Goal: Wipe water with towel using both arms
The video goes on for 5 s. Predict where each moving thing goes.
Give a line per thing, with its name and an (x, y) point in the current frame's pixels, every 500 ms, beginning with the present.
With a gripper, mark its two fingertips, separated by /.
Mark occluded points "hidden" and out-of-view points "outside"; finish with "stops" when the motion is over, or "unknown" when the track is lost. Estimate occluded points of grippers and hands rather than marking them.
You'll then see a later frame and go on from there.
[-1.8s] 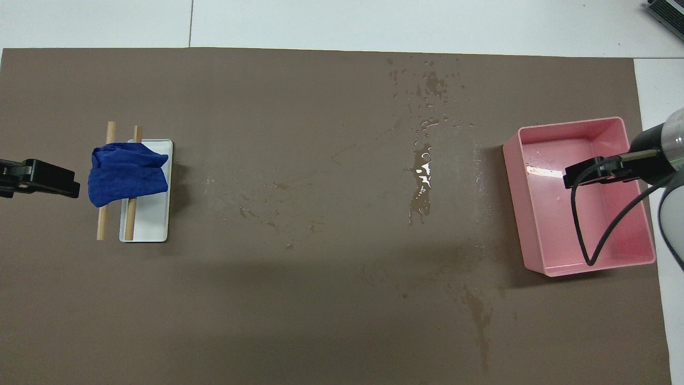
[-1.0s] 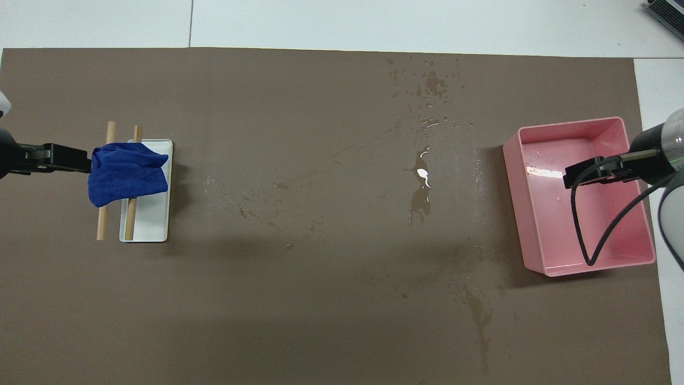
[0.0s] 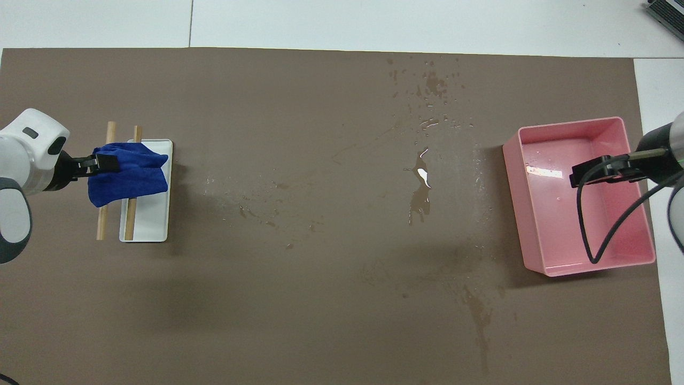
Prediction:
blue towel: (126, 173) (125, 173) (116, 170) (148, 153) (197, 153) (266, 174) (333, 196) (342, 200) (346, 211) (364, 239) (403, 253)
robot's left gripper: (113, 168)/(72, 177) (108, 170)/(94, 174) (98, 165)/(93, 167) (107, 136)/(106, 140) (192, 142)/(192, 148) (273, 179)/(273, 185) (310, 188)/(310, 194) (335, 211)/(335, 217) (339, 210)/(339, 216) (339, 215)/(340, 221) (296, 169)/(294, 216)
robot's right gripper: (631, 176)/(577, 181) (649, 177)/(595, 180) (650, 197)/(595, 200) (604, 195)/(550, 206) (500, 219)/(451, 197) (425, 211)/(405, 159) (352, 226)/(341, 174) (353, 221)/(344, 172) (345, 205)/(342, 190) (369, 234)/(360, 227) (416, 238)/(406, 239)

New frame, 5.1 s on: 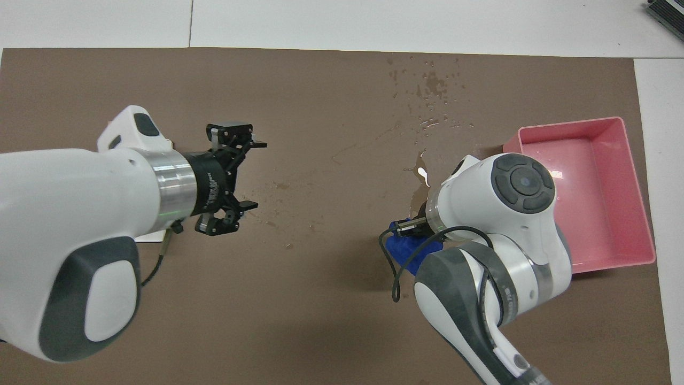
blue towel: (415, 249) (417, 216) (416, 173) (426, 142) (418, 155) (413, 190) (421, 226) (497, 220) (593, 173) (581, 160) (558, 169)
robot's left gripper: (263, 148)/(257, 203) (157, 140)/(118, 174) (94, 186)/(31, 186) (99, 193)/(38, 192) (89, 191)/(28, 191) stops
robot's right gripper: (419, 229)/(409, 231) (426, 191)/(418, 195) (419, 144)/(412, 150) (429, 106)/(423, 114) (404, 149)/(398, 155) (395, 205)/(387, 207) (408, 222)/(399, 223) (498, 205)/(487, 211) (616, 149)/(608, 158) (623, 123)/(601, 150) (668, 118)/(621, 156)

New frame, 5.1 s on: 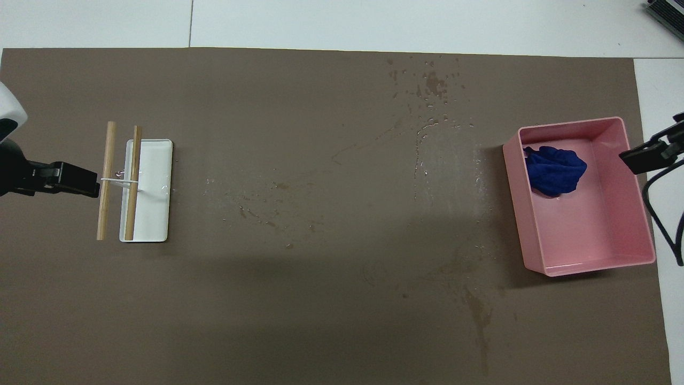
robot's right gripper: (678, 122)/(627, 157) (658, 165)/(599, 170) (614, 171)/(553, 181) (623, 171)/(562, 180) (629, 171)/(568, 178) (651, 168)/(588, 172) (654, 167)/(592, 173) (652, 164)/(590, 169) (646, 162)/(584, 168) (648, 163)/(586, 168) (642, 169)/(581, 175)

